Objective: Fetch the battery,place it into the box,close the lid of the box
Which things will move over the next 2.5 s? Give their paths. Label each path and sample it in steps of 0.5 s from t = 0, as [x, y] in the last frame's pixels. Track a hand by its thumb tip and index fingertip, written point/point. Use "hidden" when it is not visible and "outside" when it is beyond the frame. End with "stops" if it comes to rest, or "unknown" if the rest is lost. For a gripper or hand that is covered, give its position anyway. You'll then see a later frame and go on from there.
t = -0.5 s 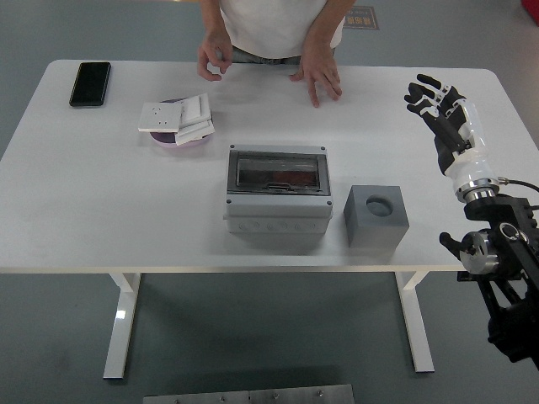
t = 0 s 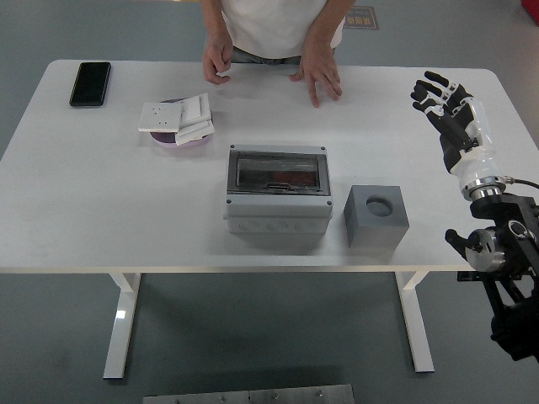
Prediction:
human hand on the left: [227, 66]/[227, 70] [231, 74]/[230, 80] stops
black and white robot hand: [429, 114]/[426, 74] [460, 62]/[447, 61] [483, 57]/[453, 60] [451, 113]/[456, 61] [446, 119]/[460, 59] [442, 122]/[462, 57]

